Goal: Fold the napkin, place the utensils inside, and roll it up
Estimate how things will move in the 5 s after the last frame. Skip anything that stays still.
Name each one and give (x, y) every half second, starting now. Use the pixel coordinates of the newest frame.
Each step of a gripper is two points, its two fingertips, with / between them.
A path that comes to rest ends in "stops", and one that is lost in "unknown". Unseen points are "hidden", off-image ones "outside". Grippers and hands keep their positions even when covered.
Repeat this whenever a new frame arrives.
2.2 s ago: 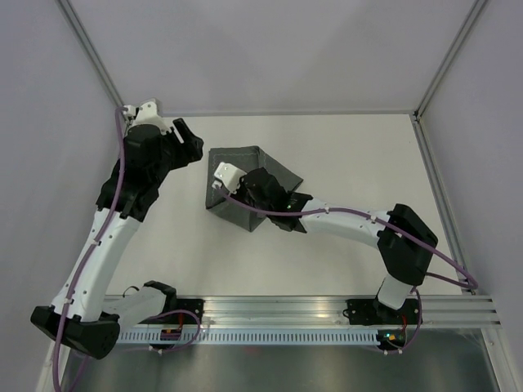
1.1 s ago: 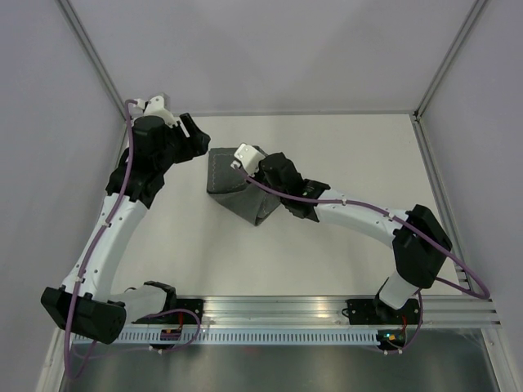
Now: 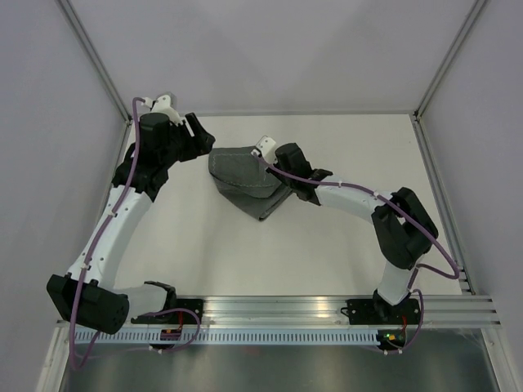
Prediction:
robot's left gripper: (194, 143)/(213, 138) (198, 147)/(216, 142) (204, 153)/(221, 148) (216, 169)/(231, 164) (233, 177)/(244, 172) (249, 184)/(250, 184) (254, 194)/(254, 194) (258, 196)/(258, 196) (261, 185)/(261, 185) (256, 173)/(257, 173) (252, 189)/(253, 189)
robot's right gripper: (285, 166)/(285, 166) (288, 169)/(288, 169) (288, 165)/(288, 165) (289, 166)/(291, 164) (297, 163)/(302, 159) (296, 159)/(299, 157) (283, 182)/(285, 180) (278, 191)/(280, 189) (276, 191)/(277, 190) (276, 185)/(277, 184) (285, 177)/(286, 176)

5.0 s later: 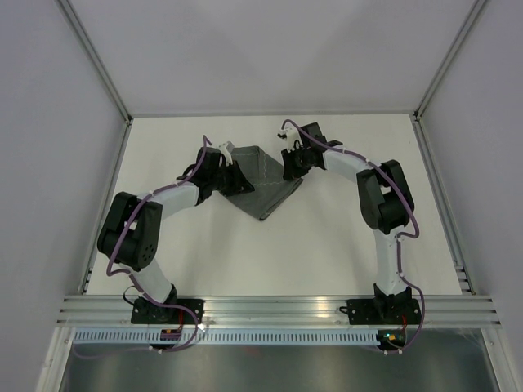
robot's left gripper: (252, 189)/(253, 189) (245, 196)/(247, 196) (231, 189)/(232, 189) (224, 187)/(225, 186) (219, 188)/(221, 186) (229, 171)/(240, 168) (271, 170)/(287, 176) (282, 185)/(295, 195) (278, 194)/(289, 203) (280, 194)/(287, 201) (278, 193)/(284, 198)
robot's right gripper: (285, 177)/(286, 176) (294, 171)/(295, 170) (294, 174)/(295, 173) (294, 174)/(295, 174) (295, 175)/(296, 174) (293, 172)/(295, 171) (318, 133)/(325, 132) (364, 139)/(370, 140) (368, 148)/(372, 150) (367, 152)/(370, 153) (366, 153)/(369, 153)

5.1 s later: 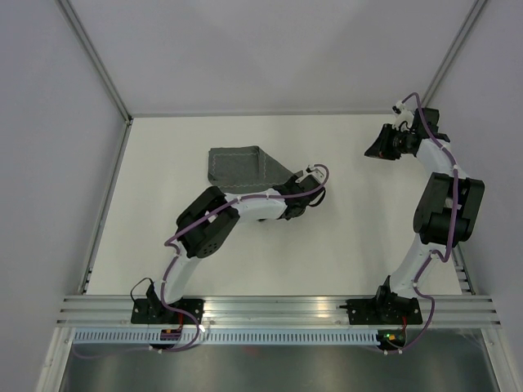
dark grey cloth napkin: (253, 180) (252, 180) (257, 185) (265, 197) (270, 212) (271, 218) (271, 218) (271, 219) (268, 220) stops
robot's left gripper: (279, 194)/(283, 198) (281, 195)/(281, 195) (282, 199)/(282, 199) (292, 226)/(292, 226) (291, 243)/(291, 243) (289, 246)/(289, 246) (289, 248)/(289, 248) (289, 248)/(289, 248) (288, 248)/(288, 248) (282, 237)/(286, 243) (237, 201)/(248, 205)
robot's right gripper: (366, 153)/(369, 154) (366, 154)/(368, 154) (367, 156)/(369, 156) (354, 176)/(356, 175) (321, 226)/(325, 211) (306, 255)/(306, 233) (296, 252)/(296, 230) (293, 250)/(292, 233) (292, 246)/(291, 246) (290, 246)/(290, 246) (288, 252)/(288, 252)

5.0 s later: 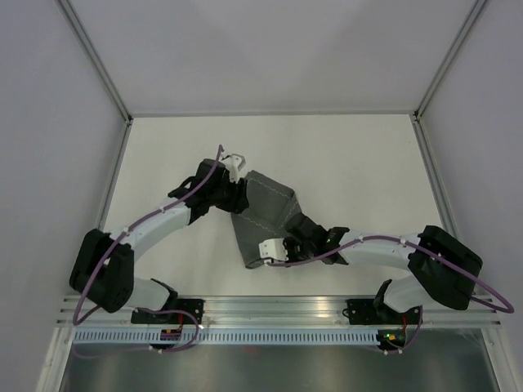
robot's left gripper: (237, 201)/(248, 205) (215, 191)/(231, 194) (217, 195)/(236, 202) (243, 204)/(260, 219) (273, 235)/(282, 255) (276, 240)/(283, 260) (278, 241)/(282, 253) (281, 242)/(284, 251) (286, 248)/(286, 248) stops
robot's right gripper: (288, 252)/(288, 252) (286, 251)/(286, 251) (285, 248)/(285, 248) (285, 248)/(285, 248) (285, 248)/(285, 248) (285, 248)/(285, 248) (286, 247)/(286, 247) (286, 247)/(286, 247) (288, 246)/(288, 246) (285, 223)/(287, 215) (305, 196)/(309, 187)

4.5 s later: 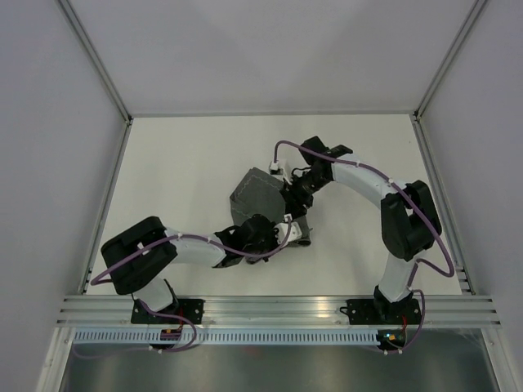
robot's left gripper: (284, 245)/(284, 245) (282, 247)/(282, 247) (284, 246)/(284, 246) (283, 247)/(283, 247) (283, 246)/(283, 246) (282, 248)/(282, 248) (280, 247)/(280, 247) (279, 240)/(280, 240) (251, 201)/(253, 202) (232, 189)/(238, 192) (268, 218)/(275, 228)
robot's right gripper: (286, 220)/(288, 212) (305, 198)/(310, 187) (312, 226)/(314, 209) (302, 252)/(300, 229) (289, 256)/(285, 233) (284, 253)/(281, 242) (282, 248)/(281, 245) (284, 244)/(284, 243) stops

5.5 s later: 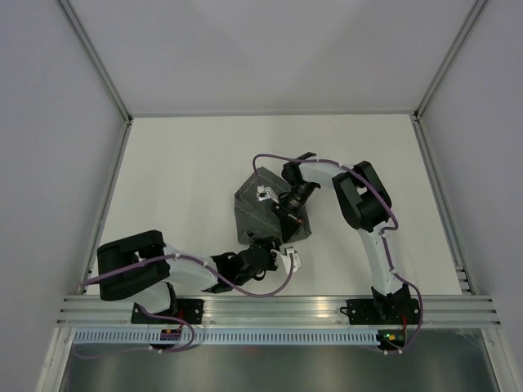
dark grey cloth napkin: (269, 211) (269, 211) (271, 210) (273, 210) (277, 214) (279, 219) (277, 223) (276, 225) (274, 224) (271, 221) (270, 220)
robot's left gripper: (275, 237)/(278, 249) (276, 233)/(279, 243) (282, 237)/(282, 237) (286, 236)/(286, 236) (289, 241)/(289, 241) (290, 247)/(290, 247) (289, 250)/(289, 250) (289, 251)/(289, 251) (288, 251)/(288, 251) (279, 234)/(279, 234) (262, 202)/(262, 202)
robot's right gripper: (284, 240)/(284, 240) (284, 240)/(284, 240) (286, 239)/(286, 239) (289, 234)/(290, 228) (304, 192)/(309, 183) (314, 219)/(318, 205) (299, 258)/(297, 240) (291, 258)/(289, 246) (289, 250)/(289, 249) (283, 240)/(283, 239) (285, 247)/(285, 246)

